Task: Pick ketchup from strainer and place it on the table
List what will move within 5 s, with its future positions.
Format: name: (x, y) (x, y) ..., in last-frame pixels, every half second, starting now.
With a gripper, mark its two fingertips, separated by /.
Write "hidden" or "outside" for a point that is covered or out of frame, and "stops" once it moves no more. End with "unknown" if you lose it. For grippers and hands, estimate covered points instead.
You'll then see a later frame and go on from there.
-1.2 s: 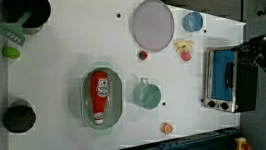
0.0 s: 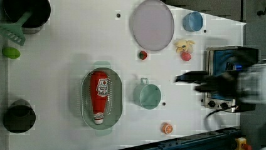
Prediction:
red ketchup bottle: (99, 95) (99, 95) (99, 95) (99, 95) (100, 94) (108, 93) (122, 92) (137, 91) (163, 83) (196, 71) (217, 64)
black robot gripper: (175, 80)/(194, 88) (129, 93)/(140, 100) (99, 102)/(107, 106) (93, 102)/(104, 104) (91, 97)/(104, 99) (100, 94)/(113, 94) (114, 93)/(128, 93) (128, 92)/(143, 92) (155, 82)/(169, 82) (189, 69)/(203, 69) (212, 60)/(224, 60)

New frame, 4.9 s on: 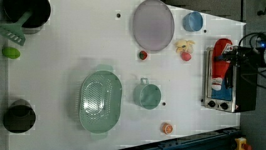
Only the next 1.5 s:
red ketchup bottle: (221, 62) (205, 69) (188, 75) (172, 82)
black robot gripper: (215, 58)/(228, 58) (201, 64)/(212, 65) (186, 69)/(196, 72) (171, 74)/(180, 78)

